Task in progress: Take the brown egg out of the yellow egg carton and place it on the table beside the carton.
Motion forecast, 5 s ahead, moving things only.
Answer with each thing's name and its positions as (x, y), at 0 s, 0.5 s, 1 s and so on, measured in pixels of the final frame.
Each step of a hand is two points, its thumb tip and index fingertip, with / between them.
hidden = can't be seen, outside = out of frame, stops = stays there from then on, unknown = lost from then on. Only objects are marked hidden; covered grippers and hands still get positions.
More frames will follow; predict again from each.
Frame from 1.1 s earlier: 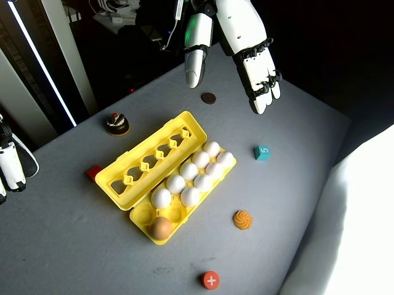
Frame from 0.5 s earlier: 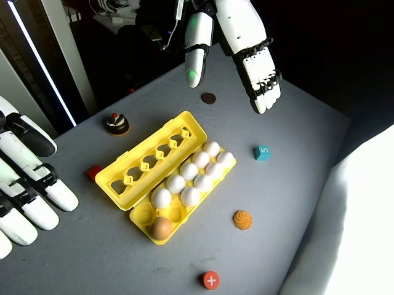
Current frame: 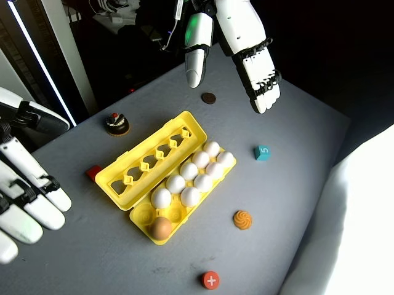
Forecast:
left robot hand: (66, 127)/(67, 206) (96, 154)/(106, 220) (125, 192)/(154, 234) (140, 215)/(173, 242) (145, 219)/(176, 239) (148, 221)/(175, 237) (149, 222)/(173, 238) (150, 223)/(172, 238) (151, 223)/(173, 237) (151, 223)/(173, 238) (149, 222)/(176, 235)

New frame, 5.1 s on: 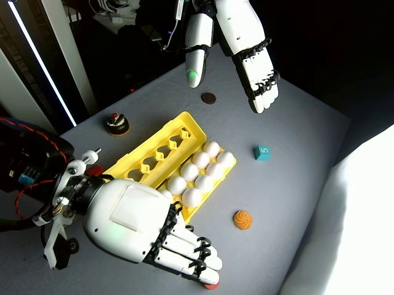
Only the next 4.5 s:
left robot hand: (148, 221)/(177, 235) (150, 224)/(175, 238) (153, 224)/(173, 238) (156, 222)/(177, 236) (143, 236)/(165, 249) (125, 253)/(148, 267) (126, 258)/(149, 272) (129, 256)/(156, 271) (127, 243)/(159, 257) (100, 220)/(103, 247)

